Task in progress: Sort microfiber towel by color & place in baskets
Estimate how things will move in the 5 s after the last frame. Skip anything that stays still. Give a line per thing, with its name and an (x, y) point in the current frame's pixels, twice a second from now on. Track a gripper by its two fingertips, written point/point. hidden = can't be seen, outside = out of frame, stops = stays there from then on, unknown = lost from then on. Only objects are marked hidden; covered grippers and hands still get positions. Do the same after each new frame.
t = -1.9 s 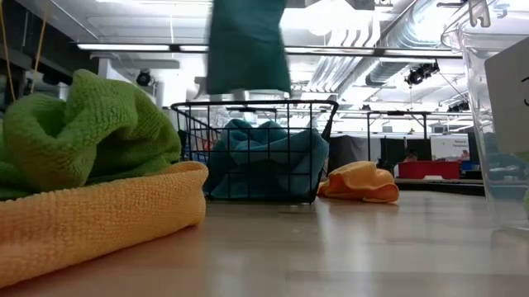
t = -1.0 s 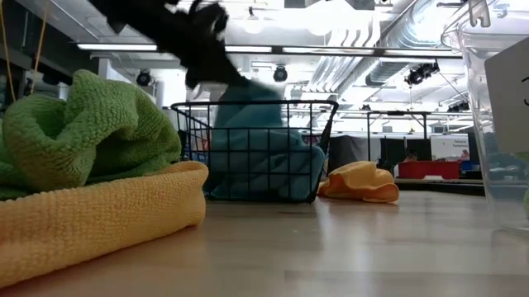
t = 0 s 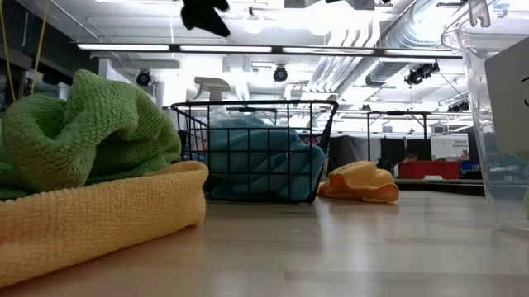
green towel: (87, 137) (87, 137) (87, 139) (145, 105) (232, 43) hidden (500, 25) (507, 81) (510, 93) (508, 87) (506, 83)
robot's left gripper: (226, 20)/outside outside (111, 122)/outside (134, 60)/(130, 59) outside outside outside outside outside outside outside
robot's right gripper: outside/(326, 1) outside/(332, 9) outside/(339, 19) outside/(336, 16) outside outside outside outside outside outside outside

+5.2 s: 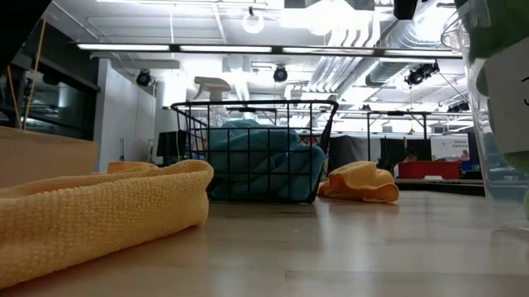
green towel: (506, 83) (508, 93) (509, 128) (515, 163) stops
orange towel: (136, 176) (136, 176) (136, 176) (136, 176) (136, 176) (136, 176) (136, 176) (136, 176) (137, 170) (137, 126) (100, 58)
robot's left gripper: outside outside outside outside outside outside (168, 63)/(180, 49) (130, 151)/(144, 153) (125, 183)/(132, 186) (157, 88)/(157, 88) outside
robot's right gripper: outside outside outside outside outside outside outside/(464, 12) outside/(405, 4) outside outside outside

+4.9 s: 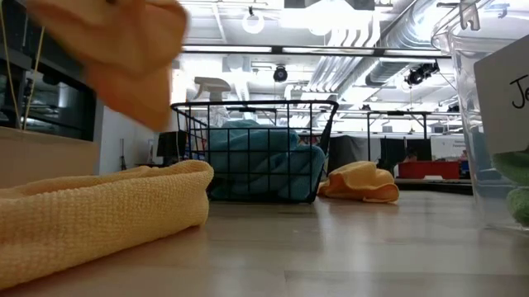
orange towel: (117, 54) (54, 69) (17, 101) (25, 147) (28, 158) stops
robot's left gripper: outside outside outside outside (128, 69)/(117, 54) (213, 34)/(219, 25) (208, 9)/outside (203, 25)/(207, 8) (189, 39)/(195, 23) (195, 26)/(199, 10) (180, 46)/(188, 37)
robot's right gripper: outside outside outside outside outside/(402, 7) (362, 91)/(389, 97) (358, 147)/(389, 161) (325, 75)/(348, 90) outside/(334, 11) (333, 57)/(355, 65) (352, 133)/(374, 129)

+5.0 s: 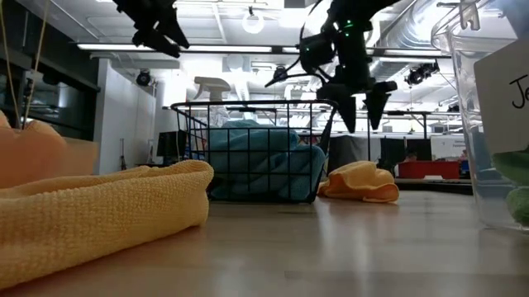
orange towel: (360, 183) (360, 183) (360, 183) (360, 183) (361, 184) (369, 151) (382, 96) (344, 55) (307, 15) (282, 3) (192, 15)
robot's left gripper: (180, 46)/(188, 37) (177, 49)/(185, 39) (187, 48)/(197, 37) (189, 47)/(198, 35) (192, 41)/(202, 29) (205, 10)/outside outside outside outside outside outside
robot's right gripper: (352, 133)/(374, 129) (344, 113)/(368, 115) (352, 144)/(379, 149) (367, 170)/(400, 175) (364, 190)/(391, 196) (393, 168)/(393, 168) (369, 39)/(369, 40) outside outside outside outside

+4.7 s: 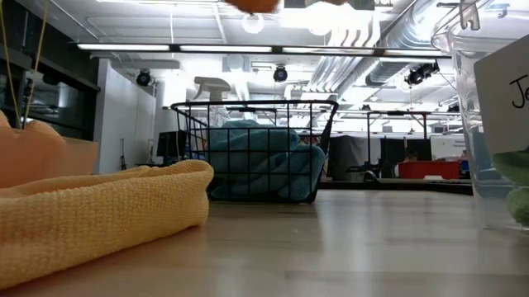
orange towel: (28, 158) (28, 158) (28, 160) (27, 172) (26, 178) (26, 179) (26, 179) (26, 179) hidden (26, 179) (28, 179)
orange towel: (273, 2) (138, 24) (34, 68) (11, 131) (11, 156) (12, 158) (12, 158) (12, 158) hidden (10, 148) (11, 152)
orange towel: (97, 214) (97, 214) (97, 214) (97, 214) (97, 214) (96, 215) (96, 216) (102, 191) (95, 117) (18, 32) (17, 93)
robot's left gripper: outside outside outside outside outside outside (96, 87)/(34, 61) (90, 202)/(35, 211) outside outside outside

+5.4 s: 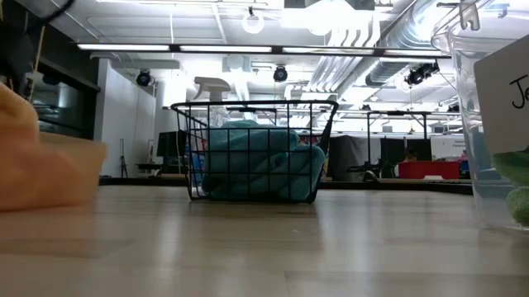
orange towel: (12, 120) (14, 108) (15, 103) stops
robot's left gripper: outside outside (20, 29)/outside (168, 9)/(168, 9) (151, 54)/(151, 54) (148, 67)/(148, 67) stops
robot's right gripper: outside outside outside outside (357, 16)/(357, 16) (385, 33)/(385, 34) (395, 22)/(395, 22) (409, 47)/(409, 47) (411, 90)/(411, 90) (413, 99)/(412, 99) (413, 99)/(413, 99)

